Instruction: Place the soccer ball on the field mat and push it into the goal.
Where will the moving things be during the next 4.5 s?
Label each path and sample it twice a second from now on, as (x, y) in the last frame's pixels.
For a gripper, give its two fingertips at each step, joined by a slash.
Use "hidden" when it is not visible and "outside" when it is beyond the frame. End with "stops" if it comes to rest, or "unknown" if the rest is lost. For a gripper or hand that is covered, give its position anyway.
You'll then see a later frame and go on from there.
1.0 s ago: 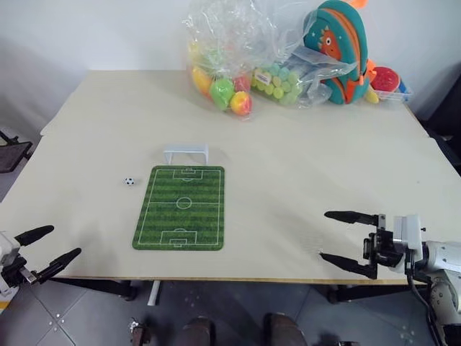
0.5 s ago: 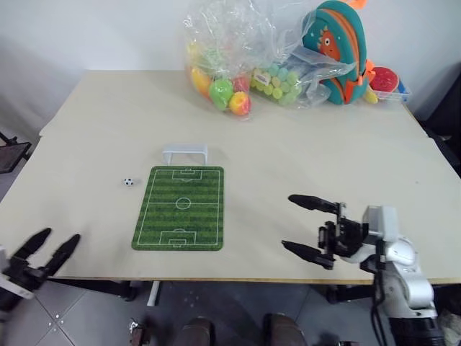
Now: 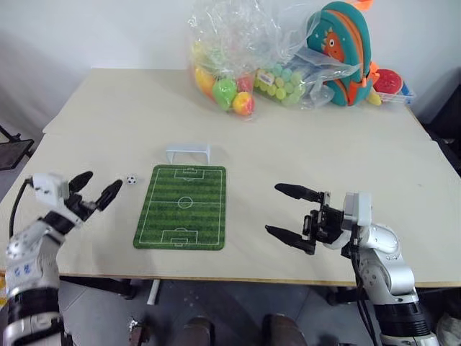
small black and white soccer ball: (131, 180) (124, 183) (123, 182) (154, 219) (174, 239) (174, 239) (175, 239) (180, 236) (177, 237) (179, 197)
left gripper: (92, 172)/(122, 181) (115, 176)/(139, 183) (123, 179)/(133, 182) (157, 214)/(161, 223) (179, 232)/(179, 247) (179, 227)/(180, 248) (179, 221)/(180, 250) (153, 275)/(154, 283) (180, 258)/(181, 264) (188, 198)/(190, 202)
right gripper: (274, 187)/(265, 226) (275, 182)/(263, 221) (275, 182)/(262, 220) (276, 208)/(275, 254) (276, 224)/(282, 273) (274, 229)/(279, 278) (271, 234)/(277, 282) (282, 223)/(284, 270) (282, 215)/(279, 260) (283, 190)/(267, 225)

